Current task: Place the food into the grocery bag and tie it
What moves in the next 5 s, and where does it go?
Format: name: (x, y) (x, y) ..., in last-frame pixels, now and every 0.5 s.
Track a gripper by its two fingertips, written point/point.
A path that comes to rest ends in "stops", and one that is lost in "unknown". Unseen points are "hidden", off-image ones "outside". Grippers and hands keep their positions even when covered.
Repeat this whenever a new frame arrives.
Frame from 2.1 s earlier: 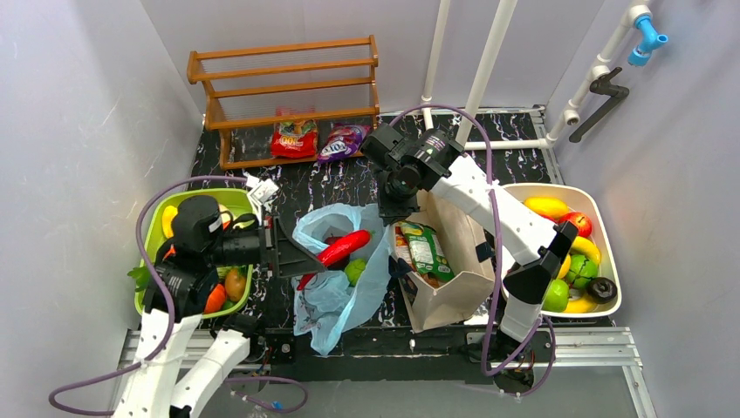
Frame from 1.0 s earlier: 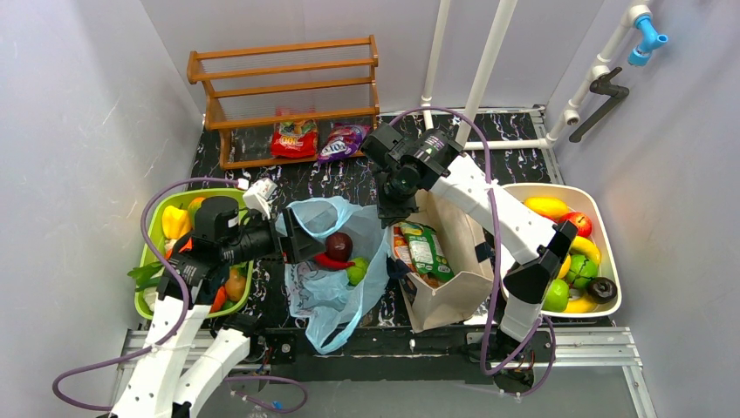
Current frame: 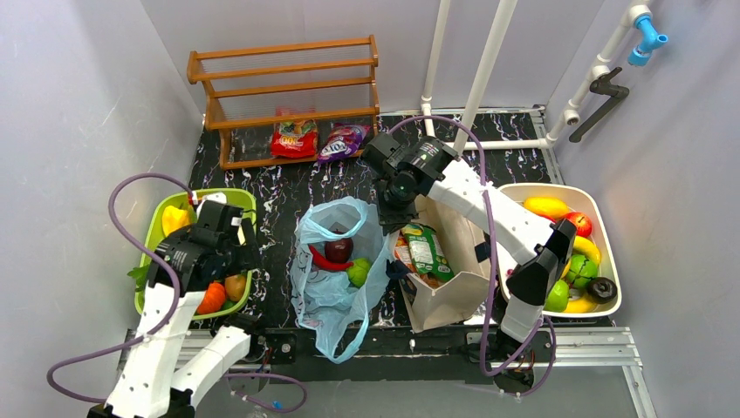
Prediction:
white radish with green leaves: (232, 231) (232, 231) (232, 231) (232, 231) (232, 231) (233, 231) (235, 232) (238, 226) (244, 211) (271, 183) (267, 198)
robot's left gripper: (214, 270)/(251, 259) (215, 268)/(248, 254) (225, 273)/(245, 250) (236, 273)/(248, 250) (245, 268)/(251, 253) (243, 259)/(244, 257) (234, 245)/(235, 243) (227, 214)/(228, 213) (248, 181)/(249, 180) (252, 161)/(253, 160) (275, 164)/(276, 163)

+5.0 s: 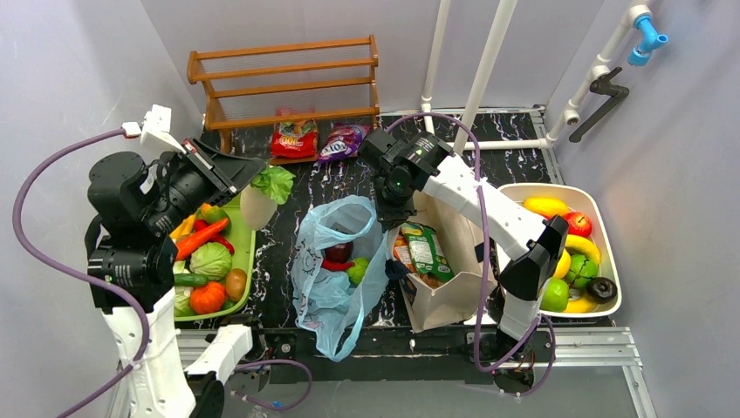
light blue plastic grocery bag: (339, 272) (339, 272) (338, 268) (338, 264) (338, 264) (337, 265) (336, 266) (334, 263) (329, 255) stops
white radish with green leaves: (264, 197) (307, 202) (317, 224) (329, 235) (326, 245) (326, 249) (331, 255) (339, 251) (333, 245) stops
dark red round fruit: (338, 247) (338, 247) (337, 246) (336, 245) (336, 244) (336, 243) (336, 241) (333, 236) (322, 234) stops
small green fruit: (360, 271) (360, 271) (359, 269) (358, 267) (358, 267) (358, 267) (356, 266) (354, 264) (349, 260) stops
robot's left gripper: (262, 161)/(264, 160) (287, 172)/(287, 172) (300, 194)/(300, 194) (315, 209)/(314, 209) (319, 220)/(320, 219) (318, 227)/(319, 227) (308, 231)/(324, 222) (291, 221)/(314, 223) (292, 202)/(317, 213) (323, 196)/(342, 211) (343, 201)/(345, 202)
robot's right gripper: (385, 229)/(385, 229) (386, 229)/(386, 229) (383, 217)/(383, 217) (383, 215)/(383, 215) (382, 218)/(382, 218) (380, 217)/(380, 217) (382, 217)/(382, 217) (360, 214)/(360, 214) (348, 206)/(348, 206) stops

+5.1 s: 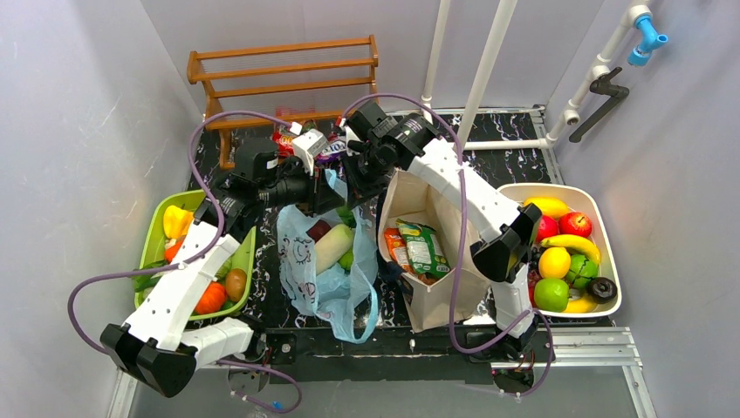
light blue plastic grocery bag: (327, 256) (326, 254) (320, 242) (308, 229) (298, 228) (290, 226) (293, 226) (294, 226) (295, 227) (300, 236) (315, 255)
white radish with green leaves: (334, 242) (332, 244) (325, 234) (315, 219) (308, 219) (302, 217) (302, 217) (302, 218) (303, 223) (309, 236) (329, 257)
dark red round fruit: (320, 233) (318, 234) (307, 232) (294, 230) (288, 231) (283, 232) (283, 232) (284, 232) (284, 232) hidden hidden
small green fruit: (348, 259) (347, 259) (342, 248) (333, 232) (327, 227) (320, 223) (320, 223) (320, 223) (322, 227) (329, 238) (343, 256)
robot's left gripper: (343, 201)/(345, 202) (327, 189)/(329, 189) (283, 165)/(285, 165) (265, 170)/(268, 170) (244, 181)/(247, 180) (214, 188)/(216, 187) (207, 190)/(209, 189) (210, 189)/(212, 189) (217, 191)/(219, 191) (233, 180)/(235, 179) (254, 180)/(255, 179)
robot's right gripper: (349, 207)/(349, 207) (344, 204)/(360, 201) (340, 226)/(361, 223) (370, 238)/(392, 237) (352, 254)/(373, 251) (352, 250)/(373, 247) (360, 239)/(382, 236) (366, 218)/(384, 216) (367, 216)/(367, 216) (356, 190)/(356, 190) (352, 193)/(352, 193)

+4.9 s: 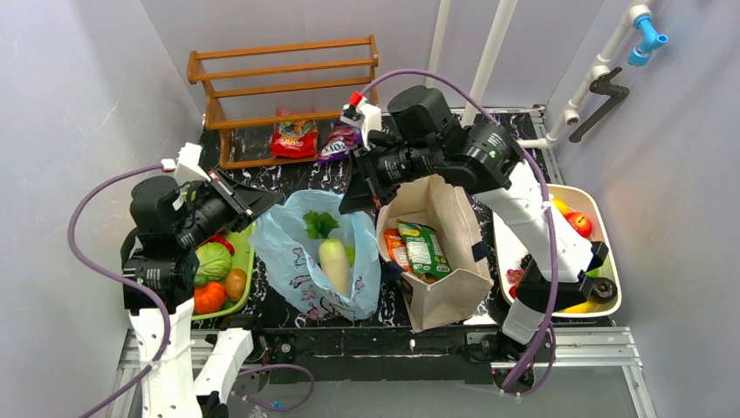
white radish with green leaves: (332, 257) (319, 257) (316, 261) (316, 263) stops
small green fruit: (347, 255) (331, 257) stops
robot's left gripper: (279, 194)/(280, 193) (303, 199)/(303, 198) (297, 217)/(303, 213) (260, 223)/(280, 215) (244, 229)/(259, 229) (268, 213)/(283, 222) (285, 218)/(295, 229) (292, 220)/(300, 233) (299, 218)/(307, 232) (303, 214)/(309, 225) (308, 220)/(309, 222)
robot's right gripper: (340, 208)/(340, 208) (319, 225)/(319, 225) (304, 233)/(304, 233) (304, 237)/(304, 237) (302, 239)/(302, 239) stops

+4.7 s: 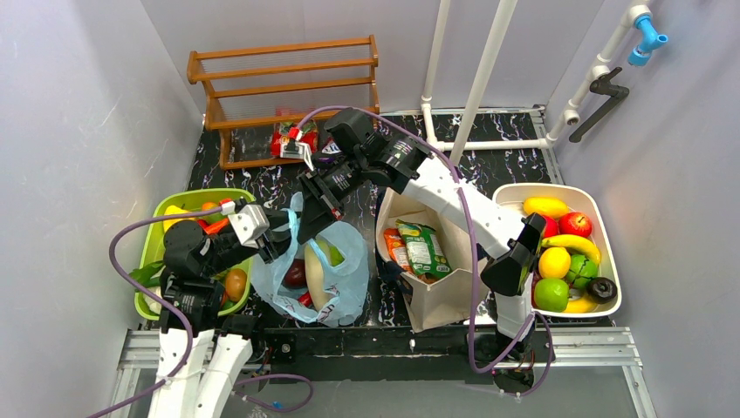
light blue plastic grocery bag: (310, 263) (310, 263) (309, 268) (308, 273) (308, 276) (308, 276) (306, 276) (303, 277) (301, 279) stops
red chili pepper: (306, 297) (306, 297) (306, 299) (306, 303) (305, 306) (305, 306) (304, 307) (302, 308) (297, 309) hidden hidden
robot's left gripper: (303, 214)/(309, 224) (308, 220)/(309, 222) (306, 224)/(307, 227) (306, 226)/(307, 228) (305, 227)/(306, 229) (303, 227)/(304, 229) (301, 226)/(302, 228) (297, 225)/(298, 227) (295, 223)/(297, 225) (291, 221)/(293, 222) (289, 219)/(290, 221)
robot's right gripper: (297, 241)/(297, 241) (297, 240)/(297, 240) (304, 242)/(306, 236) (326, 239)/(328, 235) (315, 236)/(315, 235) (304, 248)/(305, 246) (303, 244)/(304, 243) (286, 259)/(287, 258) (282, 270)/(284, 266) (282, 276)/(283, 272) (273, 270)/(277, 264)

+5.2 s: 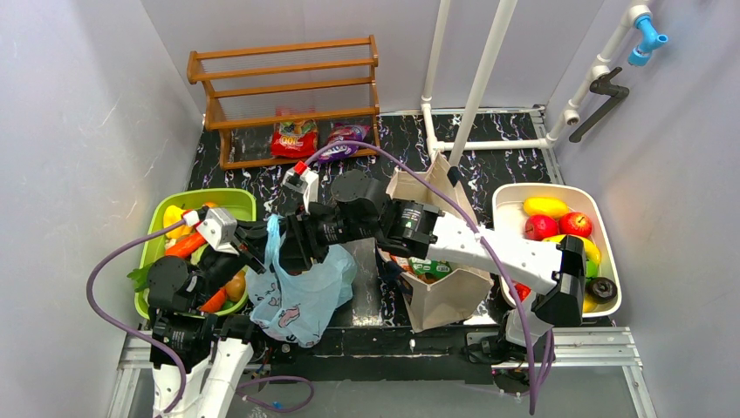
light blue plastic grocery bag: (301, 284) (300, 284) (297, 280) (291, 279) (290, 277) (295, 274) (311, 272) (324, 250) (323, 245) stops
robot's left gripper: (287, 218)/(289, 220) (284, 217)/(286, 219) (280, 214)/(282, 216) (275, 211)/(277, 212) (274, 214)/(276, 215) (276, 227)/(278, 228) (276, 244)/(278, 245) (272, 256)/(274, 257) (275, 260)/(277, 261) (271, 237)/(273, 238) (271, 232)/(290, 239)
robot's right gripper: (269, 266)/(276, 258) (264, 256)/(274, 248) (257, 249)/(269, 241) (259, 246)/(263, 244) (265, 250)/(265, 250) (296, 239)/(296, 239) (317, 198)/(317, 198) (336, 190)/(336, 190) (322, 184)/(322, 184) (364, 174)/(364, 174) (366, 211)/(366, 211)

